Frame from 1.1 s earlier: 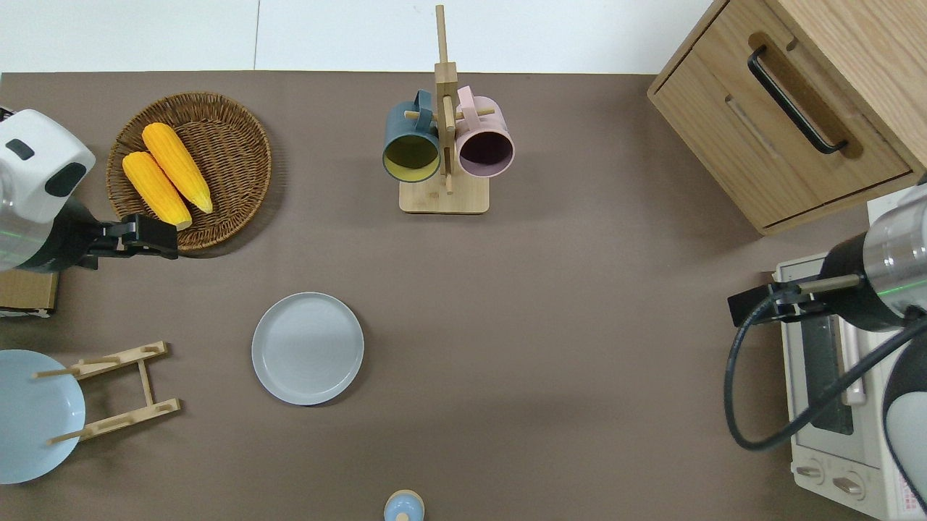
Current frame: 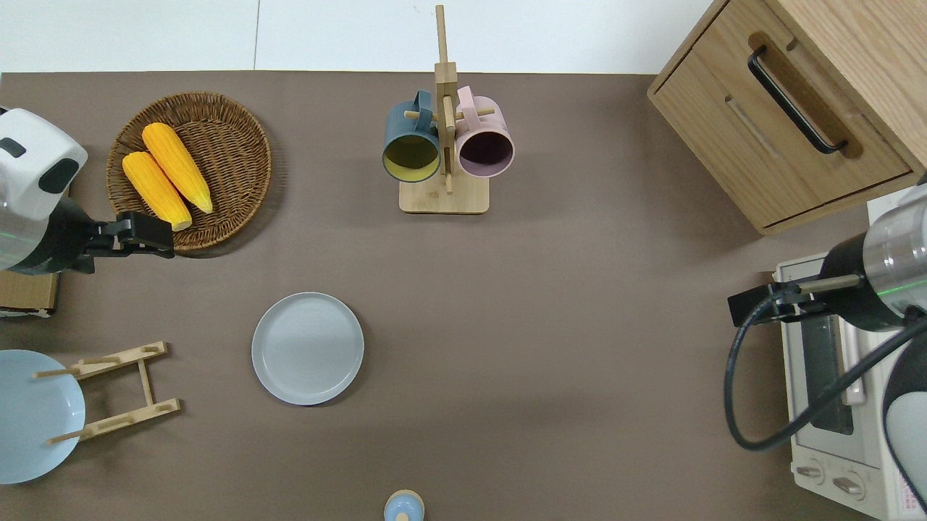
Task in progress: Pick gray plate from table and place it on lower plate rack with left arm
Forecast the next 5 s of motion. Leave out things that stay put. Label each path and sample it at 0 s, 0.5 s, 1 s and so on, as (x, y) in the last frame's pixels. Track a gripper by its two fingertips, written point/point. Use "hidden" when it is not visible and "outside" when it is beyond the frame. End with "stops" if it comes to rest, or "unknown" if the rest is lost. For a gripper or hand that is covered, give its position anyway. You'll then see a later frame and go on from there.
gray plate: (307, 349) (307, 349) (307, 349) (307, 349) (307, 349) (307, 349) (307, 349) (309, 346) (307, 340) (266, 326) (191, 342)
robot's left gripper: (170, 253)/(96, 269) (171, 253)/(97, 269) (183, 259)/(112, 275) (219, 272)/(156, 286) (241, 307)/(183, 320) (269, 338)/(215, 351) (282, 350)/(236, 362) (276, 357)/(253, 363) (263, 352)/(259, 354) (216, 338)/(214, 339) (133, 354)/(130, 354)

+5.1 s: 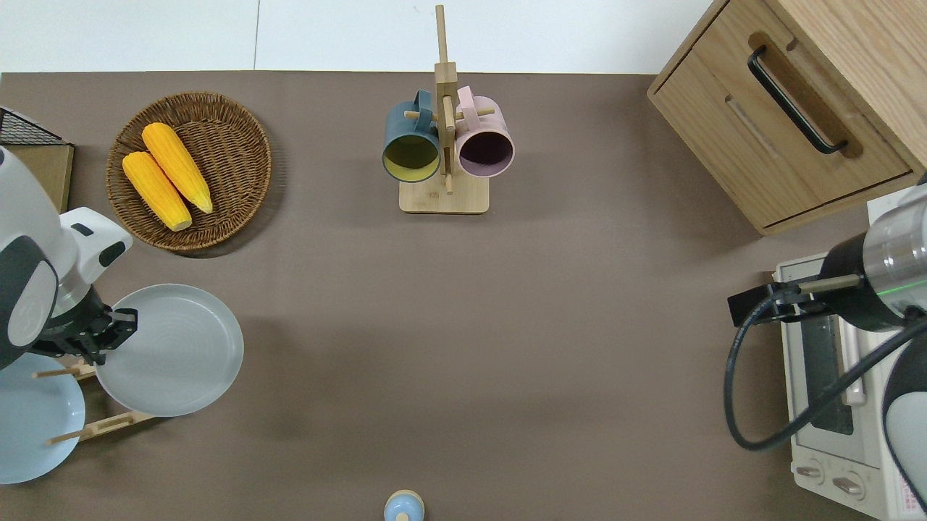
gray plate: (169, 349) (114, 362) (74, 382) (74, 391) (90, 388) (97, 382) (96, 380) (101, 387) stops
robot's left gripper: (108, 360)/(106, 361) (36, 368)/(33, 368) outside (6, 394)/(3, 394) (36, 386)/(33, 386) (57, 382)/(33, 383) (91, 377)/(39, 378) (153, 345)/(72, 360) (198, 301)/(121, 327) (212, 244)/(143, 279) (183, 250)/(104, 259)

